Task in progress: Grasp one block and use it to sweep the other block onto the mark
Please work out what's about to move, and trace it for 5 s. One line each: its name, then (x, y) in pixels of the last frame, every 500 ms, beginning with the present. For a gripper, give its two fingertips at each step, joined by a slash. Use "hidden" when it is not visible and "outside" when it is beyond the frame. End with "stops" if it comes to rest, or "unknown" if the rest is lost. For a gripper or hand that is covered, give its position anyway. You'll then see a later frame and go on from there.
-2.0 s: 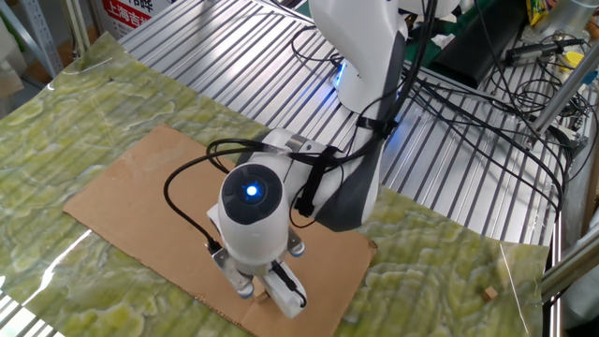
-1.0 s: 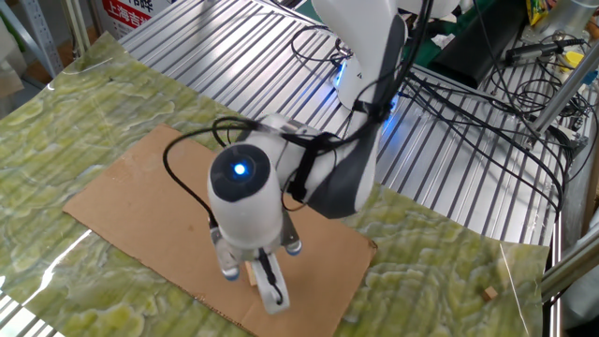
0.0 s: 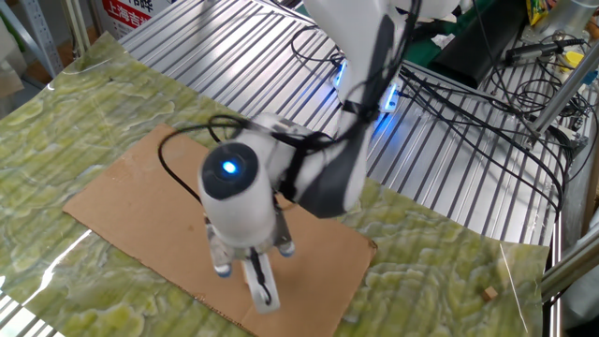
large wooden block: (256, 271) (266, 279) (261, 276) (251, 271) (243, 267) (241, 265) (241, 264) (242, 263) (243, 262) hidden hidden
gripper: (254, 259)/(261, 282) (266, 268)/(273, 292) (255, 264)/(264, 287) (241, 259)/(251, 281) (238, 255)/(247, 277) (237, 251)/(246, 273) (236, 247)/(247, 268) (236, 247)/(248, 268) (236, 244)/(250, 265) (237, 242)/(251, 262) (237, 249)/(250, 270)

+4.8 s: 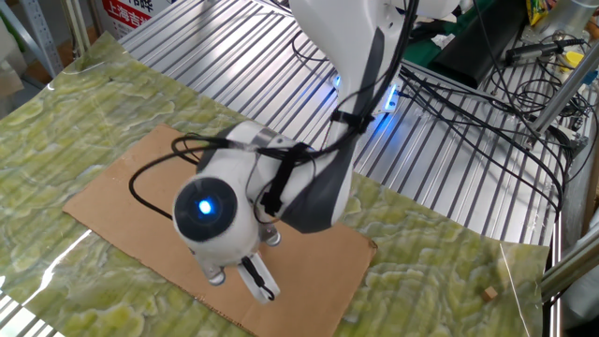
large wooden block: hidden (234, 274) (234, 275) (240, 273) (241, 270) (239, 264) (239, 260) (239, 258) (240, 255) stops
gripper: (238, 243)/(252, 264) (229, 256)/(244, 276) (218, 263)/(236, 281) (232, 266)/(252, 282) (236, 260)/(256, 274) (229, 255)/(249, 269) (229, 248)/(249, 263) (230, 247)/(250, 261) (231, 243)/(251, 257) stops

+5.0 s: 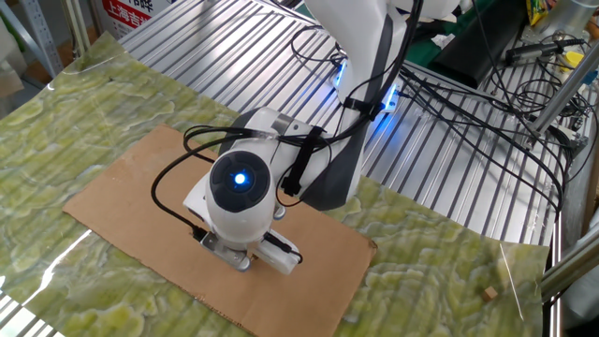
large wooden block: (242, 253) (242, 251) (242, 250) (242, 250) (240, 252) (236, 258) (242, 260) (260, 256) hidden hidden hidden
gripper: (234, 240)/(254, 253) (235, 239)/(254, 253) (235, 239)/(255, 252) (236, 238)/(256, 251) (236, 241)/(255, 255) (225, 248)/(245, 264) (237, 250)/(256, 266) (247, 250)/(267, 264) (274, 245)/(294, 258) (281, 233)/(300, 247) (277, 224)/(295, 239)

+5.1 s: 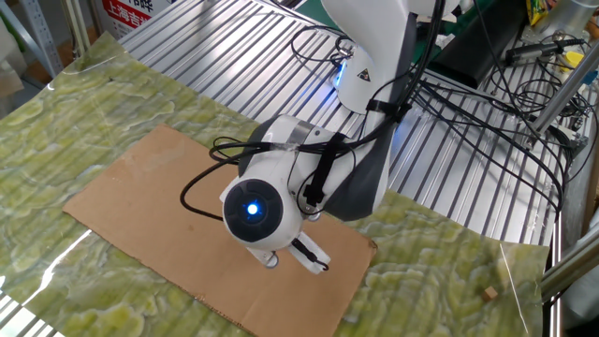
gripper: (277, 221)/(295, 237) (279, 217)/(295, 234) (275, 216)/(291, 233) (275, 216)/(291, 233) (274, 217)/(289, 234) (272, 217)/(287, 235) (271, 218)/(287, 235) (271, 218)/(286, 235) (269, 219)/(285, 236) (287, 222)/(303, 239) (295, 227)/(312, 243)

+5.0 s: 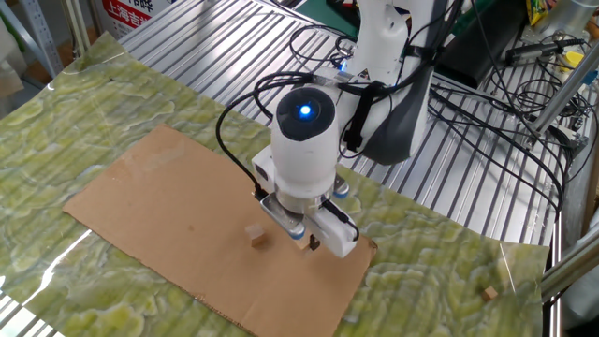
large wooden block: (300, 235) (298, 241) (296, 243) (288, 248) (278, 243) stops
gripper: (295, 228)/(312, 244) (291, 236)/(308, 253) (291, 236)/(308, 254) (291, 236)/(308, 254) (291, 236)/(308, 254) (278, 234)/(310, 266) (259, 227)/(292, 260) (238, 207)/(274, 237) (241, 186)/(280, 212) (246, 179)/(287, 204) (248, 172)/(290, 197)

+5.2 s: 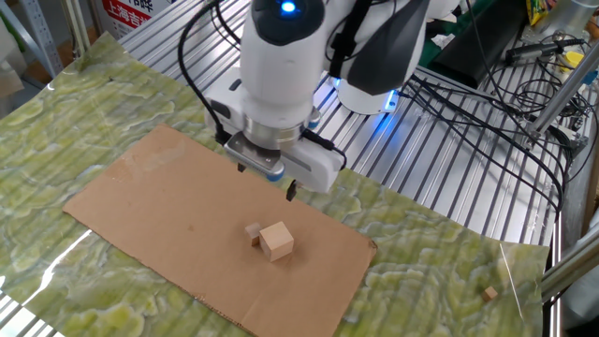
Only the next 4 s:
gripper: (245, 171)/(288, 196) (245, 171)/(287, 195) (245, 171)/(287, 195) (245, 171)/(287, 195) (264, 193)/(264, 193) (257, 227)/(257, 227) stops

